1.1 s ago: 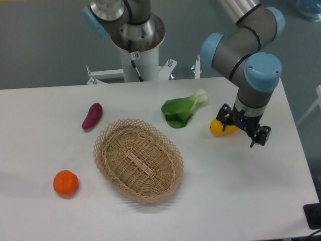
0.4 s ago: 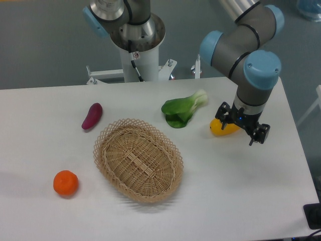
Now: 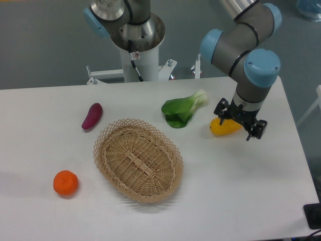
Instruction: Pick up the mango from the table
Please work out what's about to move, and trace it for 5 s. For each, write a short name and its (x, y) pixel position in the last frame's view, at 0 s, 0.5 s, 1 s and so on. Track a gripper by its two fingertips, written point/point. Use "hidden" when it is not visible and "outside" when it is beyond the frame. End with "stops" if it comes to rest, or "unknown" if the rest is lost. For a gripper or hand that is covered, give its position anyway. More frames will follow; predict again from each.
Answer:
yellow mango: (226, 125) (226, 125) (226, 125) (226, 125) (226, 124) (225, 123) (228, 122) (235, 122) (242, 122) (243, 125) (244, 128)
gripper: (247, 138)/(223, 124) (239, 132)/(220, 114) (238, 133)/(220, 115) (234, 131)/(219, 111) (230, 132)/(216, 113) (226, 134)/(214, 116) (227, 131)/(220, 122) (235, 131)/(227, 124) (243, 130)/(234, 123) (245, 132)/(235, 125) (245, 136)/(234, 129)

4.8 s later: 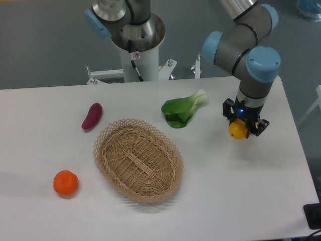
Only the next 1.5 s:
yellow mango: (243, 127) (245, 132) (247, 138) (246, 140)
gripper: (245, 135)/(234, 128) (246, 140)/(235, 133) (251, 147)/(239, 140) (250, 148)/(238, 140)

